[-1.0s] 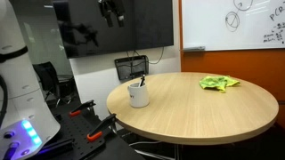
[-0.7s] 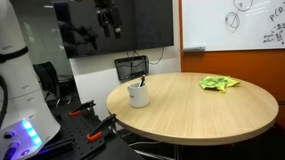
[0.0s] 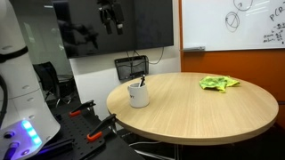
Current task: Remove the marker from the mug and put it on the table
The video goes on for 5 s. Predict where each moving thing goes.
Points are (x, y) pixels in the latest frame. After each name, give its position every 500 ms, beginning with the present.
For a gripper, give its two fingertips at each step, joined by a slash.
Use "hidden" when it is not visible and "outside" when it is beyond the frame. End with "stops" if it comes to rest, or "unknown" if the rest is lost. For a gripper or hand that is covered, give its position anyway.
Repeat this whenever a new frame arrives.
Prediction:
white marker with black cap: (139, 88) (139, 88) (139, 88) (139, 88) (139, 88) (139, 88) (139, 88) (140, 83) (142, 73) (145, 63) (156, 69)
gripper: (121, 34)/(111, 33) (128, 44)/(119, 44) (142, 63)/(132, 61) (144, 75)/(138, 72) (145, 79)/(139, 76) (146, 80)/(141, 78) (145, 80)/(142, 79) (145, 76)/(143, 75) (143, 62)/(140, 61) (147, 51)/(144, 52) (154, 62)/(151, 64)

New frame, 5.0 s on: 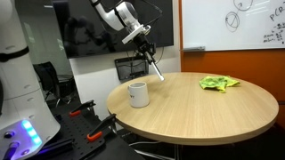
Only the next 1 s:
white marker with black cap: (156, 69) (159, 76) (159, 85)
gripper: (154, 62)/(151, 64) (156, 69)/(153, 71) (154, 71)/(150, 74)

